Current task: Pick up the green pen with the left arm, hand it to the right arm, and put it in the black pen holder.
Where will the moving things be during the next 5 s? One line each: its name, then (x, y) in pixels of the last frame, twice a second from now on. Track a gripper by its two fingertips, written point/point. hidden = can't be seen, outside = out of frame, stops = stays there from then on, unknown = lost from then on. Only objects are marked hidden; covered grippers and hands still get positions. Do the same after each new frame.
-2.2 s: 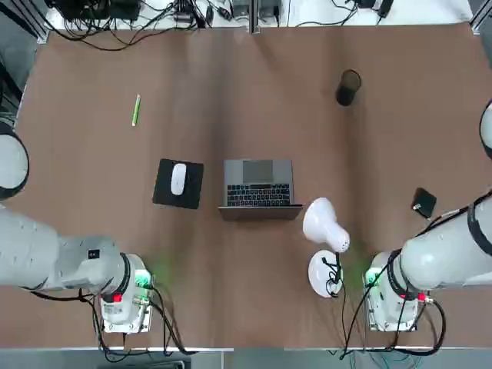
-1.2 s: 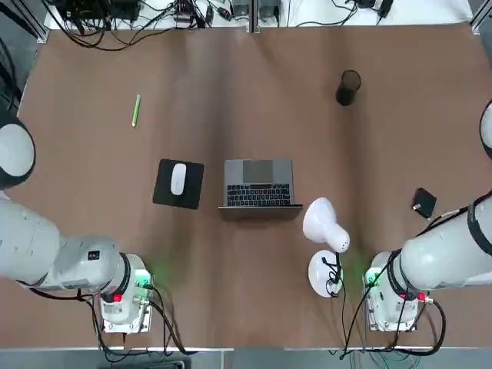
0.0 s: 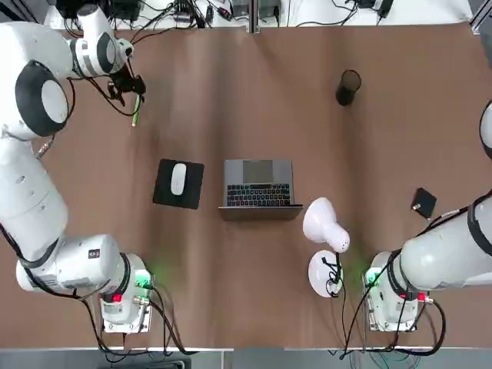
green pen: (136, 111) (136, 111) (135, 111) (138, 103) (145, 74) (155, 37) (177, 28) (206, 24) (244, 27) (273, 28) (283, 29)
left gripper: (124, 105)/(144, 101) (124, 120)/(142, 116) (130, 125)/(141, 122) (136, 117)/(141, 115) (144, 87)/(148, 86) (154, 51)/(158, 50) (174, 43)/(178, 41) (200, 40)/(204, 37) (235, 45)/(239, 42) (261, 48)/(264, 45) (272, 50)/(275, 46)
right gripper: outside outside outside outside outside outside outside outside outside (321, 10)/(323, 1) (304, 18)/(300, 5)

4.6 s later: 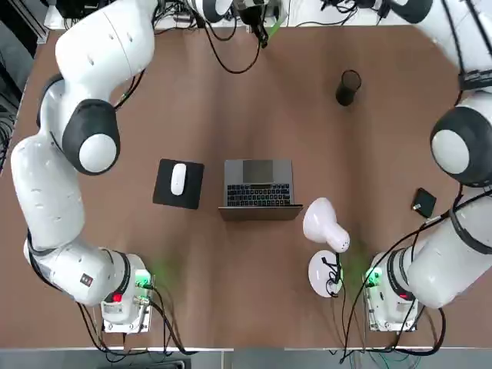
green pen: (276, 28) (285, 29) (285, 25) (284, 22) (282, 19) (283, 19) (283, 18) (285, 19) (286, 20) (323, 15) (346, 24)
left gripper: (263, 48)/(267, 45) (274, 50)/(278, 46) (274, 46)/(278, 42) (273, 43)/(277, 39) (273, 40)/(277, 35) (273, 40)/(277, 35) (272, 40)/(278, 33) (270, 41)/(275, 33) (265, 43)/(271, 33) (234, 30)/(240, 21) outside
right gripper: (321, 10)/(323, 1) (300, 20)/(294, 6) (297, 18)/(291, 5) (292, 18)/(288, 6) (288, 17)/(284, 7) (288, 13)/(286, 8) (289, 13)/(286, 8) (291, 12)/(289, 7) (295, 11)/(292, 6) (329, 5)/(325, 1) (350, 12)/(345, 9)

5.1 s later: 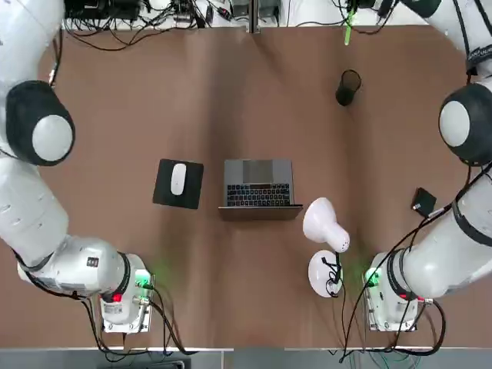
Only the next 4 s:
green pen: (349, 26) (351, 41) (353, 56) (353, 68) (353, 75) (350, 81) stops
right gripper: (353, 14)/(348, 12) (355, 30)/(350, 28) (357, 46)/(352, 44) (357, 58)/(352, 57) (355, 65)/(350, 64) (357, 60)/(346, 61) outside outside outside

